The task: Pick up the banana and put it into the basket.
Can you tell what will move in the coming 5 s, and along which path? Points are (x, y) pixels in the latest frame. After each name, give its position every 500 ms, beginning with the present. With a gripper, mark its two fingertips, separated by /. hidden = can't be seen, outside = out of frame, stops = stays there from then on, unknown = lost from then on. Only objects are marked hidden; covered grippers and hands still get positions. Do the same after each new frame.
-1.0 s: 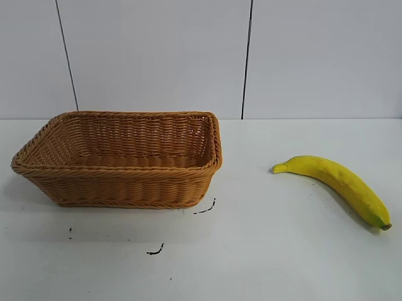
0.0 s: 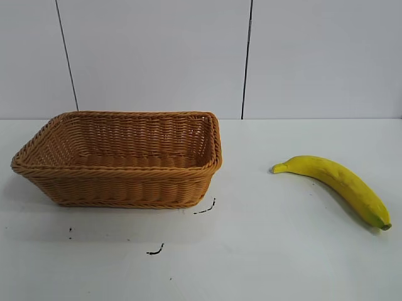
yellow banana: (340, 182) (340, 182) (340, 182) (340, 182) (340, 182) (340, 182) (340, 179) (337, 139) (324, 66) (247, 57) (144, 47)
black robot gripper: outside outside outside outside (325, 143)/(364, 129) (316, 176)/(354, 161) (315, 188)/(346, 174) (324, 146)/(348, 134) (313, 74)/(337, 63) (237, 67)/(259, 54) (138, 60)/(158, 49)

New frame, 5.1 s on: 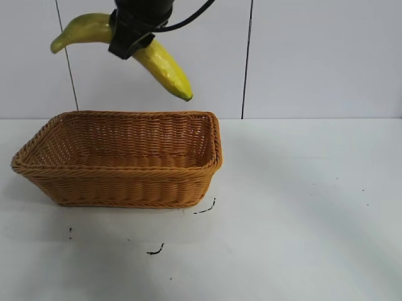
yellow banana: (127, 46) (117, 116) (118, 134) (116, 153) (116, 157) stops
black robot gripper: (122, 59)/(141, 48) (109, 137)/(129, 122) (111, 157)/(131, 142) (105, 108)/(140, 89) (152, 73)/(196, 59) (247, 74)/(292, 67) (329, 71)/(375, 69) (330, 79)/(371, 81) (391, 108)/(401, 110) outside outside

